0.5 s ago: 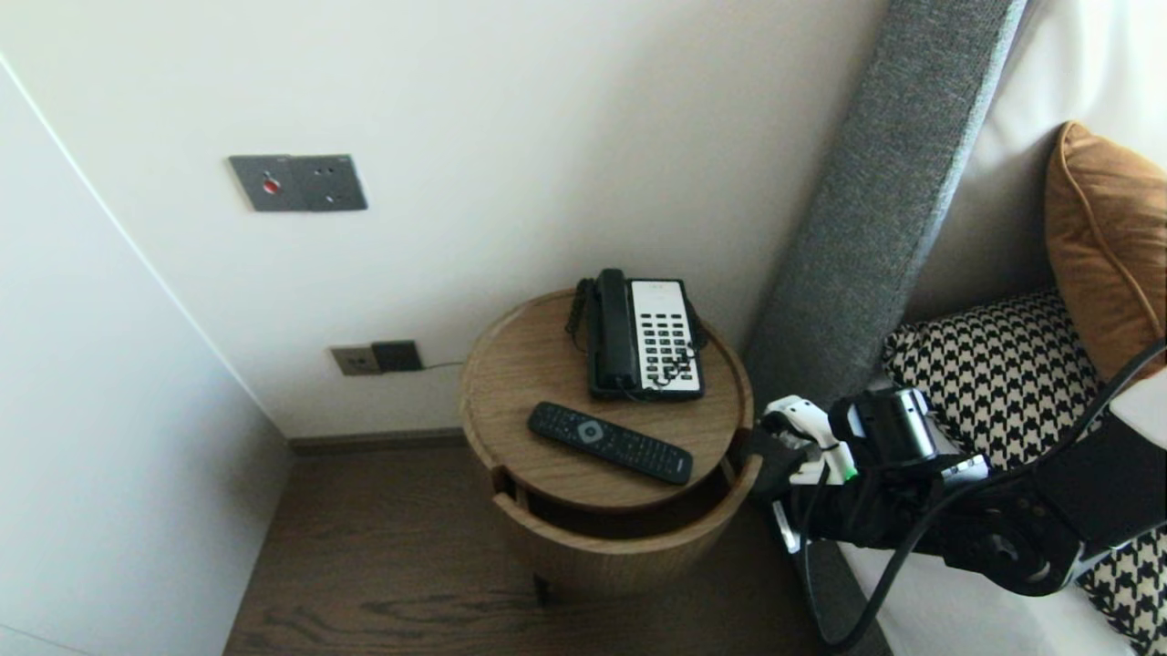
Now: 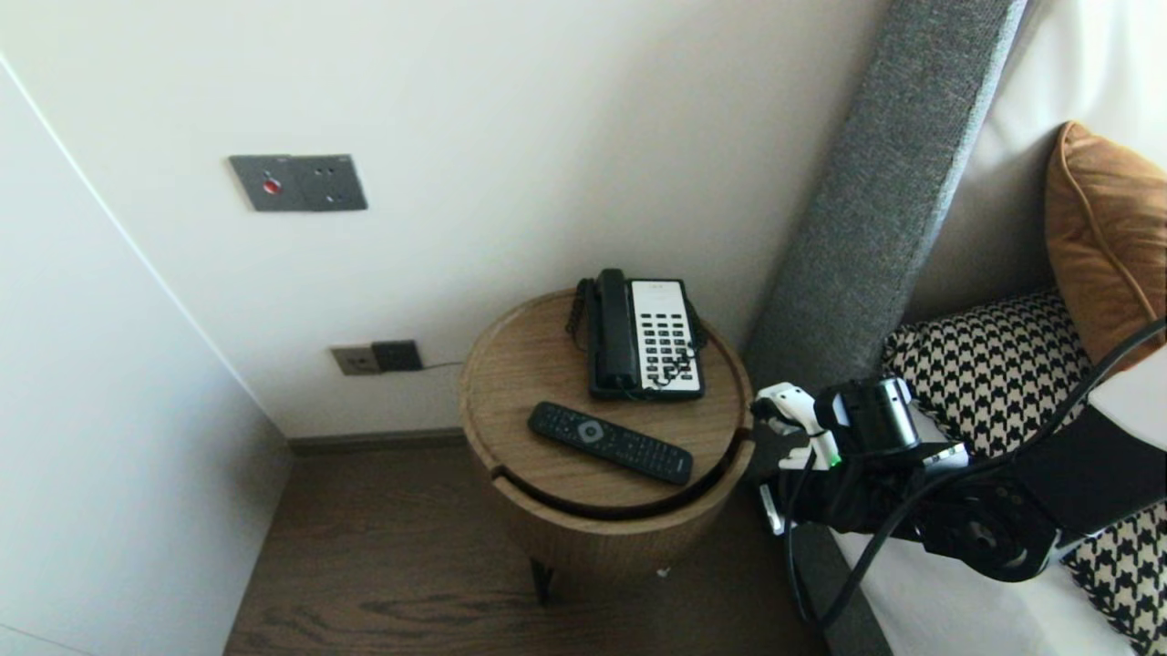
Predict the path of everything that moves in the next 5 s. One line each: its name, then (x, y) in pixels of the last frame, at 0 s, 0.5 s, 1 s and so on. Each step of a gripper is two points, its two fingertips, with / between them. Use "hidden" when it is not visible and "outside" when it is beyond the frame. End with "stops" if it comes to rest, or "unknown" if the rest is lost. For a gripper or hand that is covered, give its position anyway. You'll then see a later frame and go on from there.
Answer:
robot's right gripper: (744, 481)/(746, 480) (740, 468)/(742, 467) (740, 468)/(742, 467) (786, 513)/(788, 512) (914, 522)/(917, 521) (1043, 617)/(1047, 616) outside outside outside outside outside

